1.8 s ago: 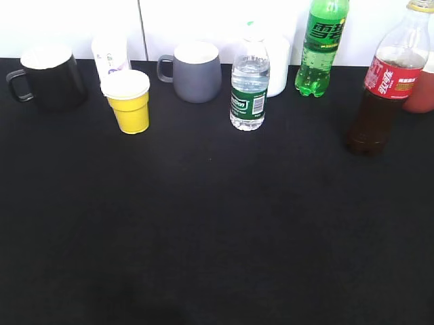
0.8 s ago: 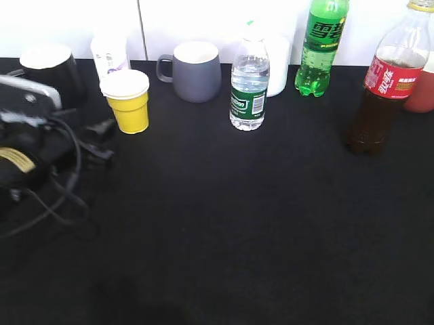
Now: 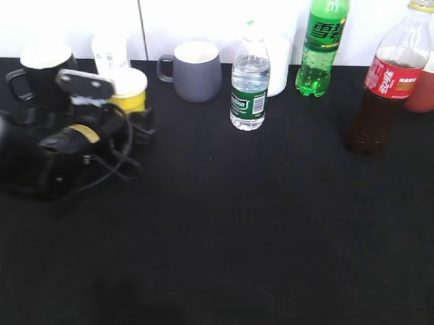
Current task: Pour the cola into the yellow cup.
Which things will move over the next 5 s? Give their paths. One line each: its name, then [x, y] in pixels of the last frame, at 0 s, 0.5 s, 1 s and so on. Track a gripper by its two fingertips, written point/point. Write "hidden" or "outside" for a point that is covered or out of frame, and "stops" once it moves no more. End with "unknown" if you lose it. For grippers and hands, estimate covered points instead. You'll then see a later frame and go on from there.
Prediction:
yellow paper cup: [126, 100] [174, 123] [178, 126] [178, 126] [178, 126] [178, 126] [224, 128] [292, 131] [293, 132] [295, 138] [295, 139]
cola bottle with red label: [389, 81] [389, 81] [389, 81] [389, 81] [390, 81] [392, 78] [396, 54] [400, 21] [386, 49] [387, 50] [387, 53]
robot's left gripper: [126, 111]/[150, 115] [195, 138]/[213, 160] [199, 140]/[215, 163] [199, 140]/[215, 163] [199, 140]/[215, 163] [199, 140]/[215, 163] [224, 148]/[241, 173] [293, 149]/[314, 176] [293, 150]/[314, 177] [295, 155]/[314, 183] [294, 156]/[314, 184]
robot's right gripper: outside outside outside outside [371, 123]/[410, 119] [357, 105]/[378, 104] [363, 62]/[385, 49] [377, 46]/[397, 15] [388, 46]/[400, 13] [393, 42]/[403, 11] [394, 42]/[403, 11]

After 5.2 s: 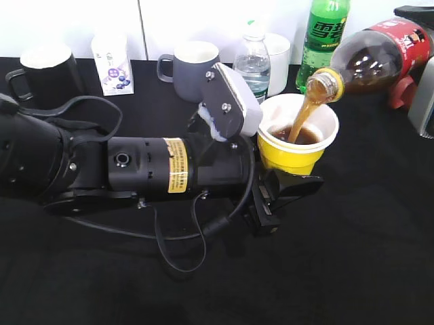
yellow paper cup: [295, 139] [236, 104] [178, 68] [159, 81] [141, 93] [135, 97] stops
cola bottle with red label: [387, 54] [394, 41] [401, 28] [402, 29] [403, 30] [388, 49] [374, 64] [370, 67] stops
robot's left gripper: [294, 156]/[313, 184] [288, 151]/[307, 179] [188, 86]/[206, 100] [138, 102]/[157, 109] [142, 108]/[161, 115] [110, 121]/[139, 133] [103, 114]/[132, 127] [87, 112]/[117, 127] [9, 154]/[52, 162] outside outside
robot's right gripper: [394, 42]/[403, 10] [368, 54]/[389, 31] [368, 47]/[389, 37] [368, 47]/[389, 37] [368, 47]/[389, 37] [371, 66]/[392, 62] [343, 90]/[364, 85] [347, 118]/[382, 112] [430, 111]/outside outside outside

